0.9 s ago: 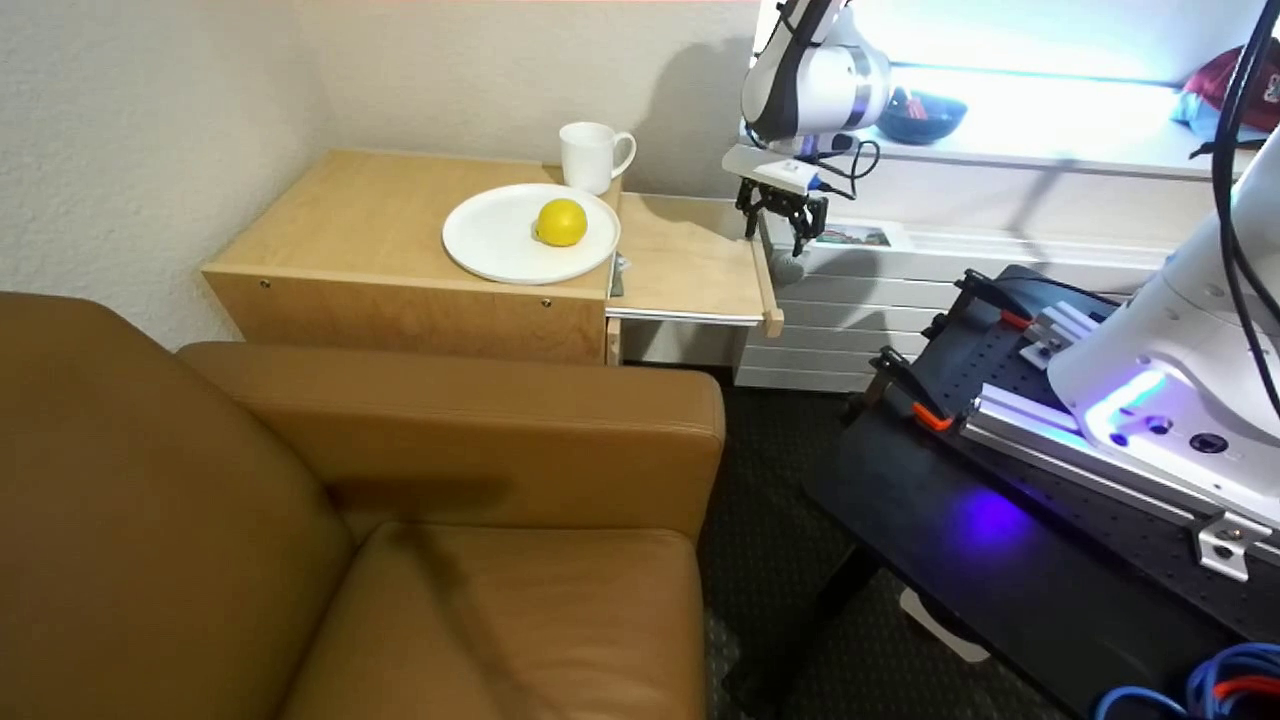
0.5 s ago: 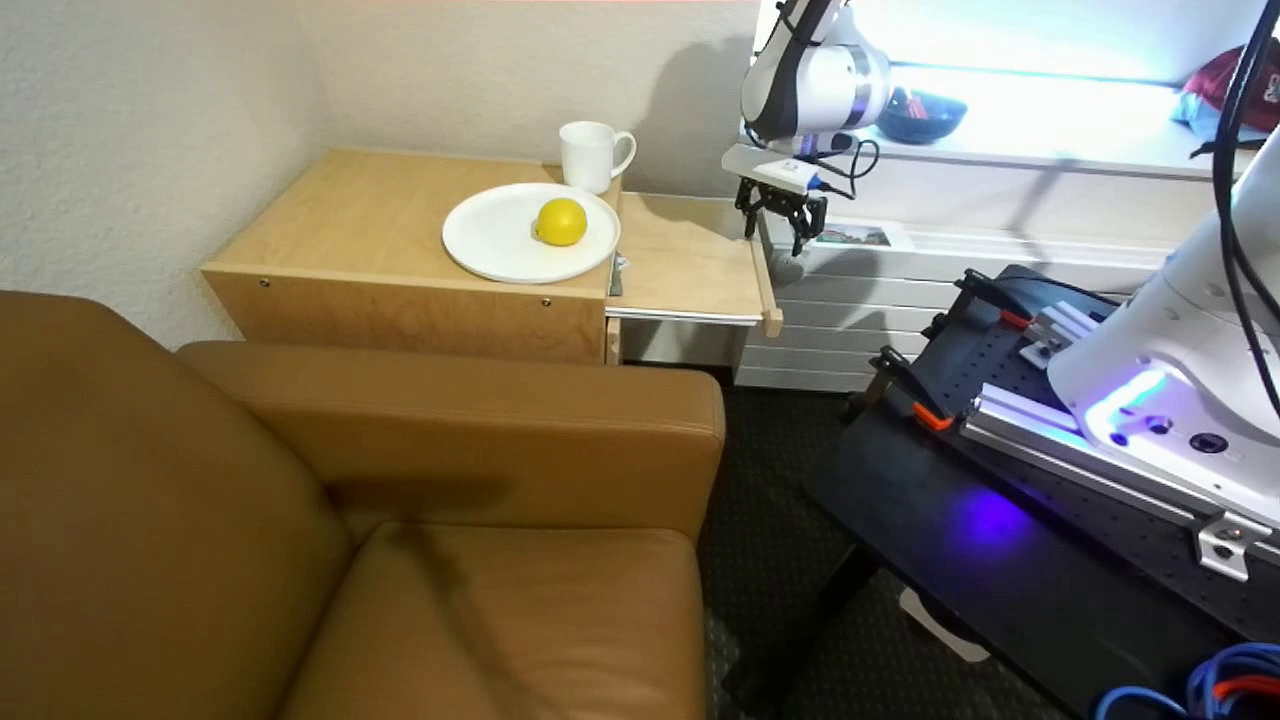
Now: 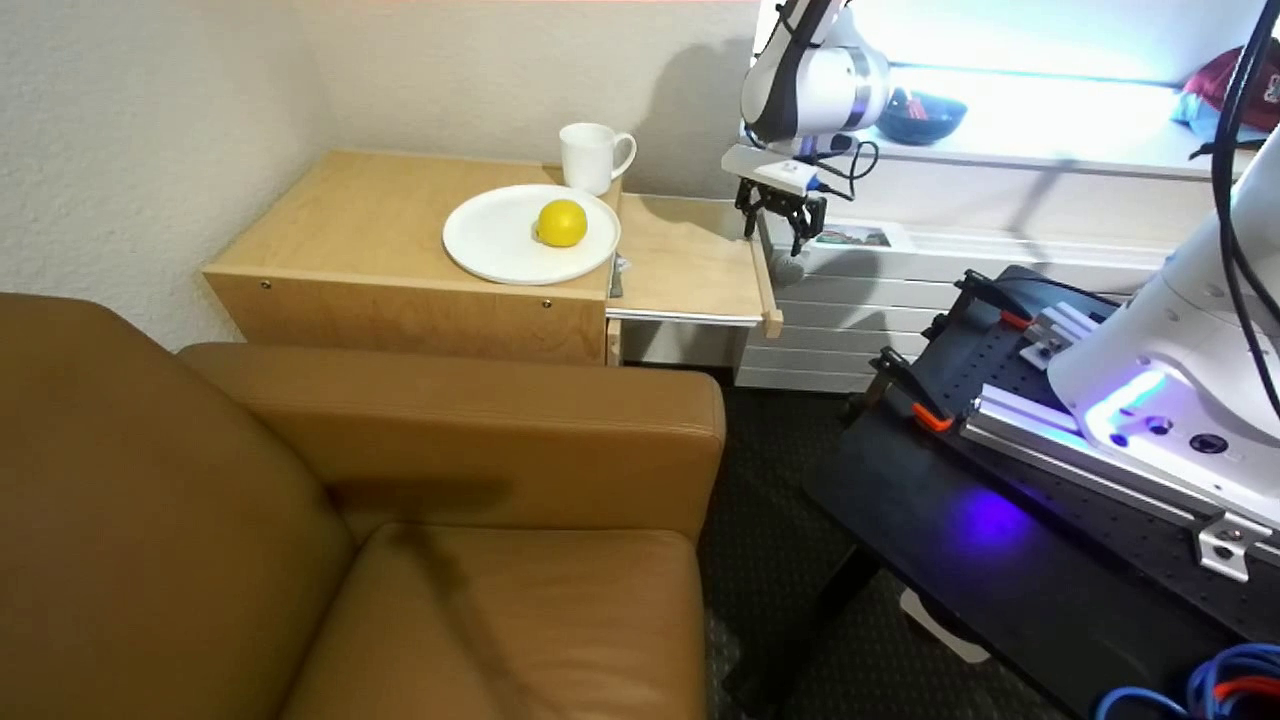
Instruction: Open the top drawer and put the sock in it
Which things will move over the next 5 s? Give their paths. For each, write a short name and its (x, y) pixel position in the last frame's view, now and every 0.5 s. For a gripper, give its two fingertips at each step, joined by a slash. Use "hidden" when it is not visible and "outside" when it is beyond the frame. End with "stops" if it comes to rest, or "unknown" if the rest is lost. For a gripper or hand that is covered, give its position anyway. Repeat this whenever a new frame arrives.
dark sock: hidden hidden (790, 112) (790, 112) (790, 112) (790, 112) (790, 112) (801, 115) (855, 129) (897, 151) (904, 165)
gripper: (793, 251)/(750, 234) (802, 195)/(764, 168) (829, 168)/(803, 135) (825, 142)/(819, 107) (792, 124)/(802, 92) (786, 122)/(795, 96) (784, 119)/(785, 111) (802, 118)/(802, 116) (863, 121)/(861, 119) (917, 144)/(913, 142) (924, 156)/(920, 153)

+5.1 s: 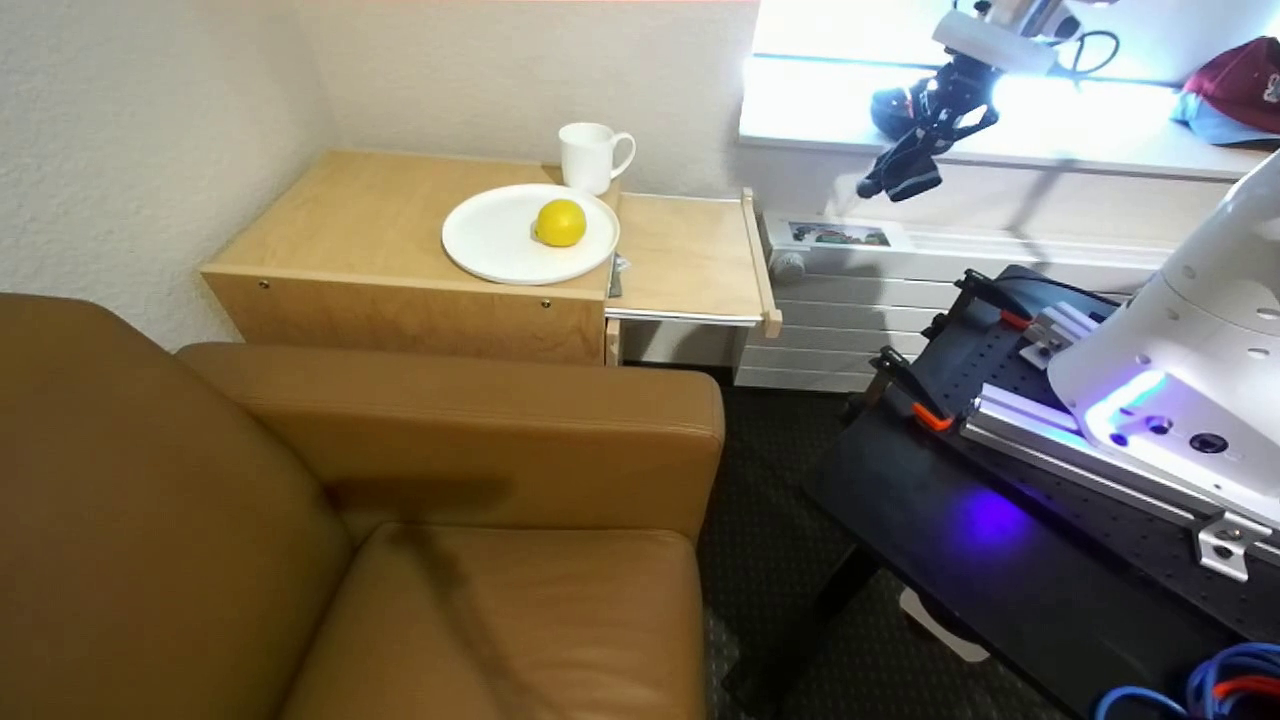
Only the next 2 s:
dark sock: (904, 166) (773, 183) (712, 233) stops
gripper: (921, 156)/(916, 154) (788, 170)/(784, 167) (730, 221)/(726, 218) (716, 252)/(705, 247) (746, 211)/(707, 198)

